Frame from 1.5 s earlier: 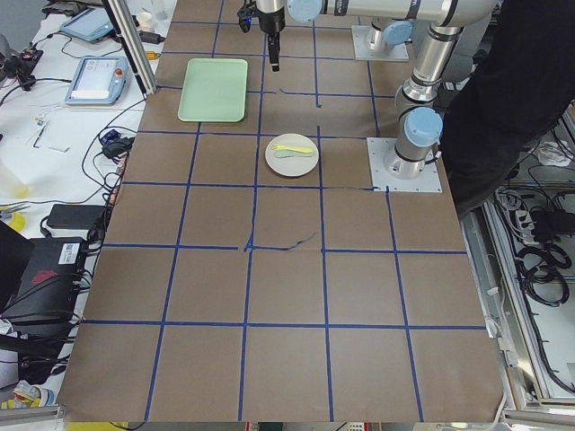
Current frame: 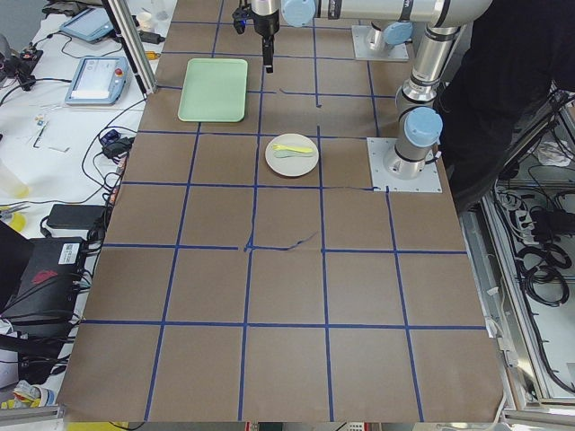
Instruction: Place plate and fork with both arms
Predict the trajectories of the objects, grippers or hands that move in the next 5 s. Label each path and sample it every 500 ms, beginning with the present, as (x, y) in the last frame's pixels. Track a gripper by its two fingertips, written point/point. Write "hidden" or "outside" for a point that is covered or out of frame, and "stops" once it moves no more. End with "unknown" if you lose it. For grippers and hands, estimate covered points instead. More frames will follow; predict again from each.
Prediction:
round white plate: (292, 155) (292, 155) (292, 155) (292, 155) (292, 155) (292, 155) (292, 155) (288, 152) (279, 144) (271, 136) (253, 119)
yellow plastic fork: (292, 148) (292, 148) (292, 148) (292, 148) (292, 148) (292, 148) (292, 148) (288, 144) (280, 137) (271, 129) hidden
pale green spoon: (293, 154) (293, 154) (293, 154) (293, 154) (293, 154) (293, 154) (293, 154) (289, 151) (281, 143) (272, 135) hidden
robot's left gripper: (270, 73)/(270, 56) (271, 74)/(271, 57) (272, 75)/(272, 58) (269, 83)/(268, 65) (266, 135)/(265, 114) (277, 179)/(278, 156) (285, 185)/(286, 165) (288, 182)/(289, 168) (286, 174)/(286, 174) (271, 162)/(271, 161) (238, 123)/(238, 122)

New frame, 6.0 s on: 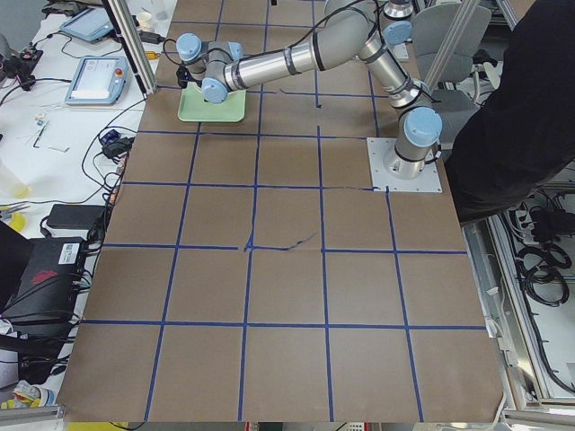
robot's left gripper: (215, 98)/(215, 97) (218, 98)/(218, 97) (213, 101)/(215, 85) (223, 111)/(226, 92) (228, 113)/(231, 94) stops
robot's right gripper: (274, 6)/outside (272, 7)/outside (250, 13)/(252, 1) (224, 37)/(225, 28) (217, 68)/(218, 61) (221, 80)/(221, 74) stops

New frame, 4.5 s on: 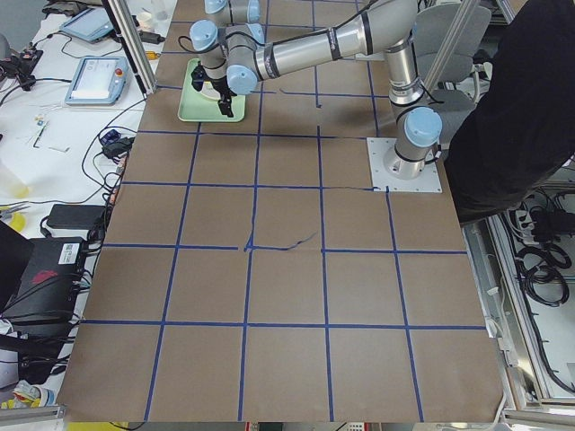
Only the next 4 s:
robot's left gripper: (231, 117)/(234, 97) (231, 116)/(234, 97) (231, 116)/(234, 97) (231, 116)/(234, 97) (231, 116)/(234, 96) (231, 115)/(235, 96) (232, 115)/(235, 95) (231, 112)/(235, 93) (241, 100)/(243, 82)
robot's right gripper: (225, 82)/(225, 76) (225, 82)/(225, 76) (225, 82)/(225, 77) (225, 79)/(225, 78) (218, 63)/(218, 62) (220, 62)/(220, 61) (224, 66)/(224, 63) (224, 50)/(225, 41) (245, 17)/(246, 5)

